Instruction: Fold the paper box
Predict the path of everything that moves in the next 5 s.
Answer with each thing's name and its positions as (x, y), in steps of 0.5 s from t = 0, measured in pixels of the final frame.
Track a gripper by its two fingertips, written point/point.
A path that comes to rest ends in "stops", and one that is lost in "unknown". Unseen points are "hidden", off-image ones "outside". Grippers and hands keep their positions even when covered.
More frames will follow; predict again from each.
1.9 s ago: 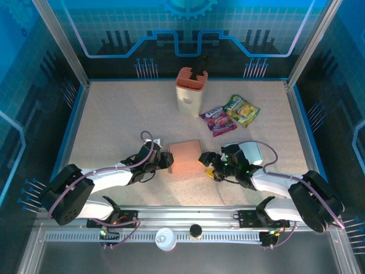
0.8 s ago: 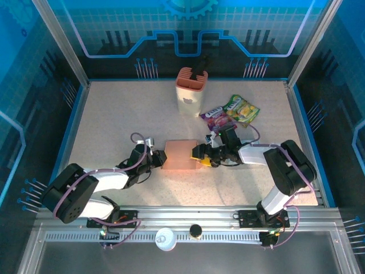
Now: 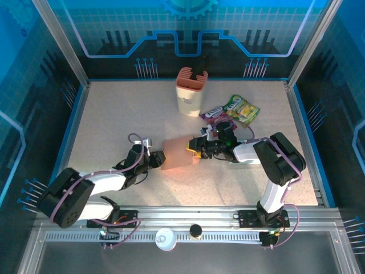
pink paper box: (179, 153) (182, 151) (185, 151) (187, 151) (188, 154) (187, 159) (185, 163) stops
robot's left gripper: (159, 156)/(164, 154) (174, 155)/(183, 166) (173, 150)/(180, 165) (177, 150)/(181, 164) (179, 153)/(181, 160) (181, 155)/(183, 163) (177, 166)/(180, 174) (180, 166)/(183, 173) (180, 164)/(183, 171) (179, 160)/(183, 170) (181, 160)/(185, 170)
robot's right gripper: (186, 148)/(189, 152) (190, 147)/(192, 152) (193, 146)/(196, 152) (194, 146)/(196, 152) (195, 147)/(197, 153) (208, 138)/(211, 148) (208, 161)/(215, 167) (198, 163)/(206, 170) (195, 161)/(200, 167) stops

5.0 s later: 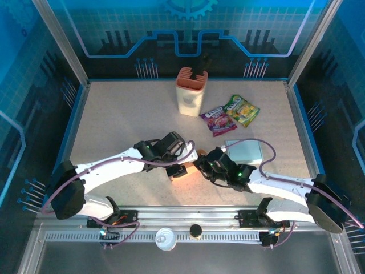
robot's left gripper: (181, 160)/(184, 170) (181, 160)/(184, 169) (181, 159)/(184, 168) (181, 159)/(184, 168) (181, 159)/(184, 168) (181, 159)/(184, 168) (182, 158)/(184, 168) (182, 158)/(184, 168) (182, 158)/(185, 167) (182, 157)/(185, 167) (178, 152)/(184, 164)
robot's right gripper: (195, 162)/(199, 166) (205, 155)/(212, 160) (209, 153)/(218, 152) (205, 152)/(213, 149) (204, 149)/(209, 147) (205, 155)/(212, 152) (204, 152)/(208, 150) (206, 152)/(207, 151) (206, 152)/(206, 152) (206, 154)/(206, 154) (206, 155)/(206, 155)

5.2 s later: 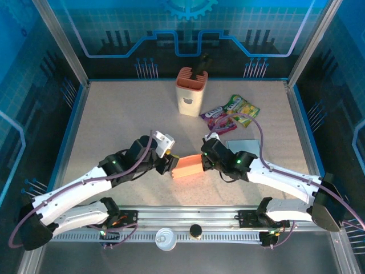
robot's left gripper: (170, 152)/(177, 158) (165, 166)/(171, 168) (166, 162)/(172, 164) (168, 162)/(171, 163) (169, 161)/(170, 161) (171, 159)/(171, 159) (172, 160)/(172, 160) (173, 160)/(174, 160) (174, 162)/(174, 162) stops
robot's right gripper: (207, 155)/(207, 155) (208, 156)/(208, 156) (208, 156)/(208, 156) (209, 156)/(209, 156) (208, 156)/(208, 156) (209, 157)/(209, 157) (209, 158)/(209, 158) (210, 157)/(210, 157) (211, 159)/(211, 159) (207, 167)/(220, 167) (208, 158)/(214, 169)

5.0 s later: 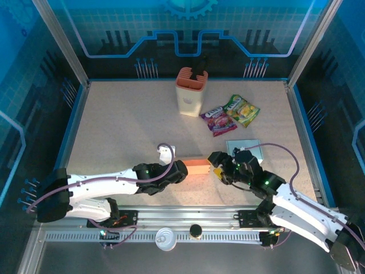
pink paper box: (193, 167) (193, 167) (193, 167) (194, 166) (195, 165) (197, 167) (195, 166) (191, 165) (187, 163) stops
robot's left gripper: (173, 164)/(174, 164) (174, 164)/(174, 165) (170, 162)/(178, 162) (172, 166)/(179, 165) (176, 166)/(179, 165) (180, 165)/(182, 165) (180, 166)/(182, 166) (178, 167)/(182, 167) (172, 165)/(178, 165) (170, 166)/(176, 166) (147, 152)/(163, 147)
robot's right gripper: (208, 158)/(214, 169) (207, 160)/(210, 169) (209, 162)/(211, 168) (208, 162)/(211, 168) (209, 161)/(211, 166) (207, 158)/(214, 170) (205, 157)/(211, 174) (201, 157)/(205, 169) (192, 154)/(198, 163) (194, 154)/(205, 165) (211, 145)/(230, 145)

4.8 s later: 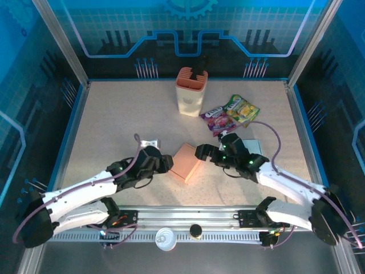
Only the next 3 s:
robot's left gripper: (165, 161)/(171, 160) (132, 144)/(150, 138) (111, 141)/(132, 136) (115, 134)/(136, 133) (118, 130)/(137, 129) (113, 128)/(132, 125) (113, 128)/(132, 126)
robot's right gripper: (197, 152)/(213, 157) (239, 137)/(261, 139) (241, 141)/(262, 140) (235, 136)/(256, 133) (235, 130)/(255, 127) (240, 126)/(260, 125) (240, 126)/(259, 125)

